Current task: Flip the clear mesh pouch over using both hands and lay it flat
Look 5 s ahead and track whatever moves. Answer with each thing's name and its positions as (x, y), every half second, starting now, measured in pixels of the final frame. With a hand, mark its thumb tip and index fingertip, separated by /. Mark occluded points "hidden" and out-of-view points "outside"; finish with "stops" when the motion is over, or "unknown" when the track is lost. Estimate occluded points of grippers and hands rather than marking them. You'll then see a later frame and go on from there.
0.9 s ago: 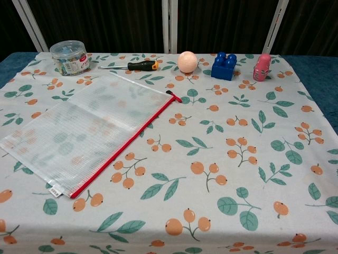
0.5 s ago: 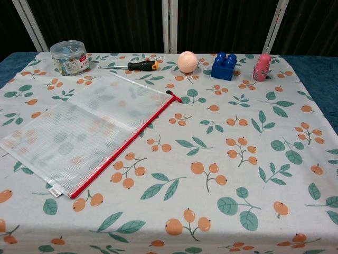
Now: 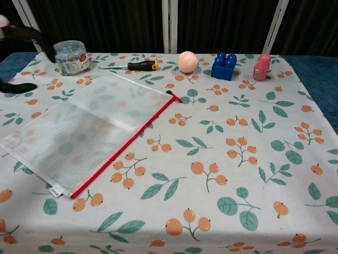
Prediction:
clear mesh pouch with red zipper: (87, 130) (87, 130) (87, 130) (86, 130) (86, 131) (86, 131) (86, 131) (86, 131) (86, 130) (89, 125) (82, 123)
left robot hand: (36, 86)/(54, 62) (122, 76)/(125, 77) (164, 77)/(159, 86) (179, 86)/(172, 94) (209, 105)/(201, 114) (195, 108)/(204, 102) (182, 111)/(190, 103) (178, 112)/(181, 106) (179, 107)/(180, 103) (180, 81)/(182, 77) (143, 43)/(144, 37)

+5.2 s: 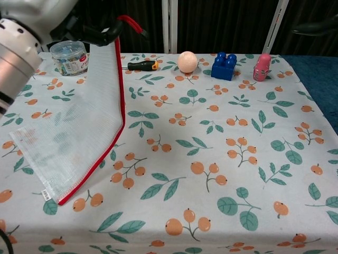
clear mesh pouch with red zipper: (77, 124) (64, 135) (61, 133) (60, 130) (68, 112) (93, 75) (121, 59) (138, 59) (144, 74) (149, 98) (156, 123)
left robot hand: (119, 28)/(119, 22) (90, 30)/(89, 23) (78, 28)/(75, 21) (73, 27)/(70, 20) (65, 31)/(64, 23) (60, 52)/(61, 45) (60, 89)/(62, 83) (53, 118)/(55, 113) (45, 124)/(50, 105) (36, 124)/(45, 82) outside
right robot hand: (294, 31)/(313, 0) (196, 20)/(190, 0) (131, 43)/(114, 3) (105, 46)/(88, 11) (95, 28)/(87, 10) (103, 7)/(100, 1) (119, 0)/(116, 0) outside outside (171, 47)/(167, 41) (240, 146)/(191, 89)

